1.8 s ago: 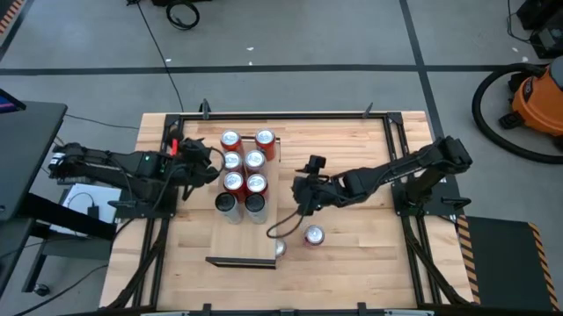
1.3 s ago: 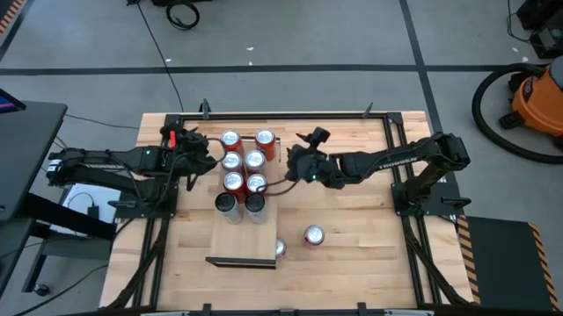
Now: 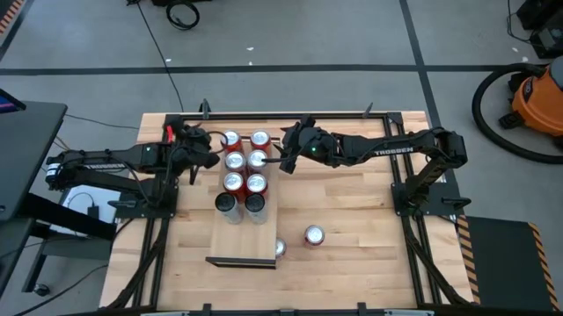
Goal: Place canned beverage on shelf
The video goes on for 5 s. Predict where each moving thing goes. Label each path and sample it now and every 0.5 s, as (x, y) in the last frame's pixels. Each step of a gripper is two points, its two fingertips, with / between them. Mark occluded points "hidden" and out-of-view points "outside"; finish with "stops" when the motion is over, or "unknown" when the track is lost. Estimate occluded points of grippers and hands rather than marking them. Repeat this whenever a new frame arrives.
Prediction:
robot's left gripper: (201, 124)/(209, 132) (203, 118)/(211, 126) (201, 117)/(209, 125) (200, 119)/(207, 127) (212, 131)/(215, 135) (219, 136)/(221, 140) (220, 134)/(222, 138) (212, 156)/(213, 161) (208, 182)/(208, 186) (208, 189)/(208, 194) (211, 194)/(211, 199)
robot's right gripper: (274, 144)/(281, 129) (270, 140)/(278, 125) (272, 140)/(279, 124) (272, 138)/(279, 122) (271, 141)/(277, 124) (269, 144)/(275, 128) (273, 141)/(279, 126) (276, 151)/(282, 134) (276, 166)/(284, 148) (295, 226)/(297, 208) (303, 243)/(305, 223)

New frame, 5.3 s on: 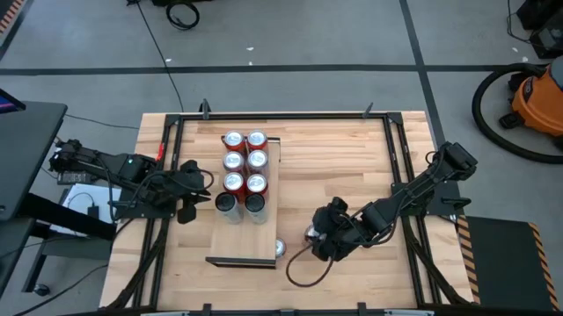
silver and red soda can: (313, 236) (313, 236) (313, 236) hidden (304, 235) (306, 232) (307, 229) (308, 227) (309, 224) (308, 219) (308, 213)
robot's right gripper: (306, 236)/(314, 216) (301, 238)/(312, 220) (306, 246)/(313, 228) (303, 250)/(302, 230) (301, 250)/(297, 229) (304, 246)/(300, 225) (304, 238)/(302, 217) (304, 237)/(302, 215) (299, 234)/(299, 212) (306, 236)/(308, 213) (318, 225)/(321, 204)

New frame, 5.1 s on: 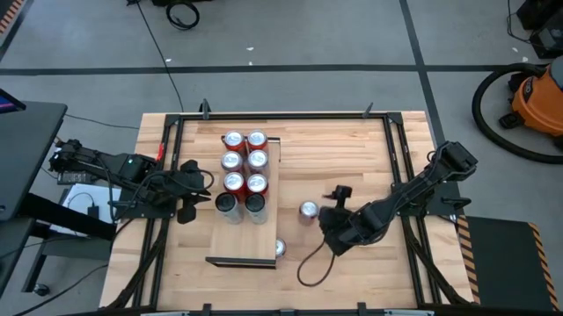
silver and red soda can: (308, 212) (307, 211) (307, 210) (306, 209) (305, 211) (296, 225) (286, 230) (274, 233) (262, 236) (257, 238) (257, 239)
robot's right gripper: (318, 217)/(323, 196) (321, 218)/(329, 198) (319, 219)/(325, 201) (306, 221)/(311, 199) (301, 220)/(305, 203) (293, 236)/(296, 216) (283, 242)/(285, 219) (272, 250)/(272, 226) (255, 252)/(257, 228) stops

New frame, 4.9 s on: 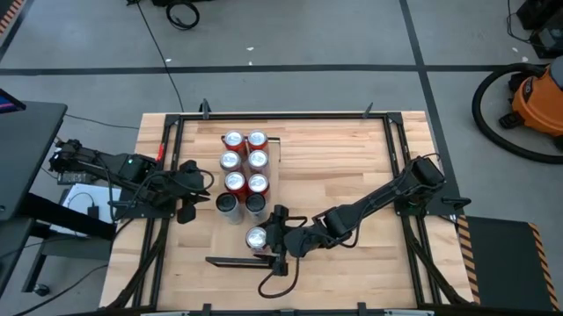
silver and red soda can: (257, 239) (257, 240) (257, 240) (255, 239) (244, 238) (235, 238) stops
robot's right gripper: (254, 256)/(256, 229) (257, 252)/(260, 223) (279, 253)/(282, 226) (266, 248)/(267, 231) (255, 243)/(256, 230) (248, 240)/(250, 227) (245, 239)/(247, 226) (267, 248)/(267, 235) (301, 250)/(304, 230) (292, 259)/(298, 236) (283, 260)/(288, 235)

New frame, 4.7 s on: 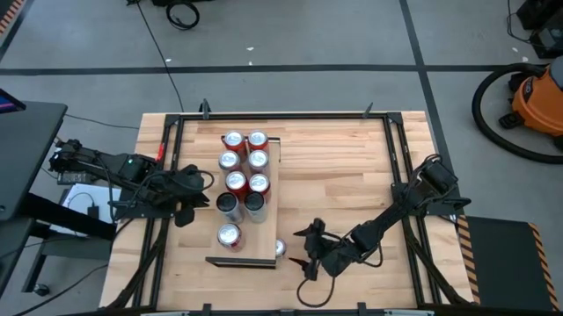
silver and red soda can: (277, 248) (277, 248) (274, 242) (274, 241) (274, 241) (293, 229) (294, 233) (274, 235) (266, 237) stops
robot's right gripper: (289, 258)/(294, 235) (280, 258)/(285, 233) (279, 253)/(284, 229) (270, 254)/(274, 230) (271, 249)/(273, 231) (292, 236)/(297, 217) (291, 242)/(294, 219) (274, 247)/(274, 223) (261, 247)/(261, 223) stops

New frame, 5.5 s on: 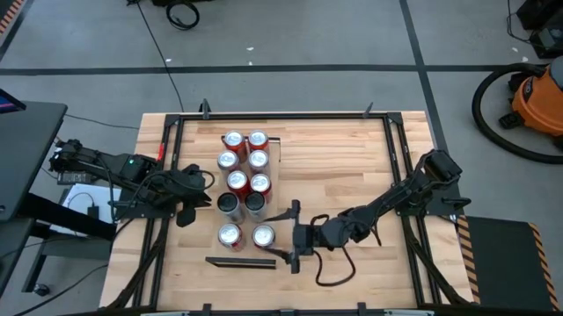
robot's left gripper: (211, 200)/(211, 205) (212, 188)/(212, 193) (208, 179)/(208, 184) (215, 177)/(216, 181) (217, 172)/(218, 176) (213, 166)/(215, 170) (211, 163)/(213, 167) (214, 190)/(213, 194) (214, 184)/(213, 189) stops
robot's right gripper: (262, 249)/(262, 221) (285, 243)/(285, 215) (315, 207)/(316, 181) (320, 209)/(319, 185) (328, 199)/(327, 176) (344, 186)/(344, 165) (352, 185)/(351, 165) (353, 175)/(356, 157) stops

